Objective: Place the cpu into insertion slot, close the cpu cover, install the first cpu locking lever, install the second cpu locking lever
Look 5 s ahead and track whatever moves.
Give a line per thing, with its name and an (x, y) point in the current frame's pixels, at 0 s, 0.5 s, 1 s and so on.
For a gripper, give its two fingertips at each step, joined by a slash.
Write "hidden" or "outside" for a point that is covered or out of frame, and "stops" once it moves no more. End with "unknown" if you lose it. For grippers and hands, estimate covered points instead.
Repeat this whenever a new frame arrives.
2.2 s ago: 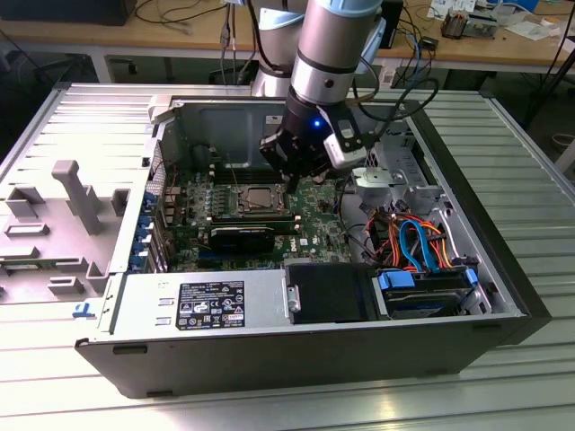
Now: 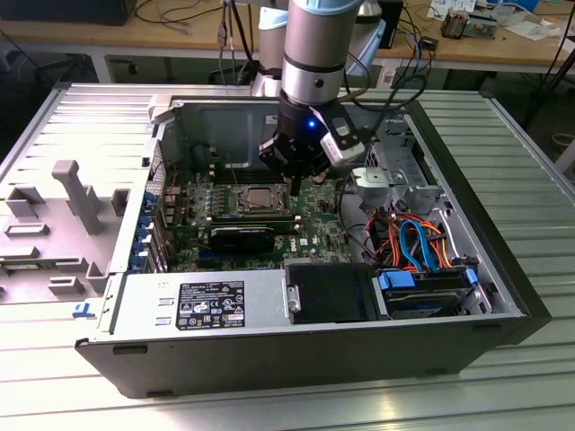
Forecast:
gripper: (294, 191)/(293, 191) (293, 192)/(292, 192) (292, 192)/(291, 192) (291, 192)/(290, 192) (289, 192)/(288, 192) (286, 193)/(285, 193) (286, 193)/(285, 193) (285, 193)/(284, 193) stops

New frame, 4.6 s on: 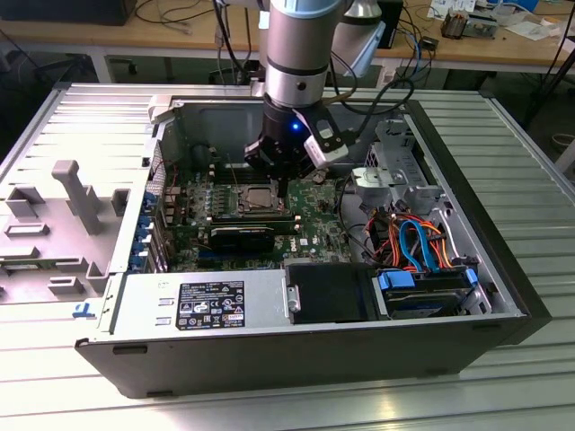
gripper: (282, 193)/(281, 193) (280, 193)/(280, 193) (279, 193)/(278, 194) (277, 194)/(277, 194) (276, 194)/(276, 194) (268, 193)/(268, 193) (259, 192)/(258, 192) (257, 189)/(257, 189) (257, 186)/(256, 186) (251, 185)/(250, 185) (248, 185)/(247, 185)

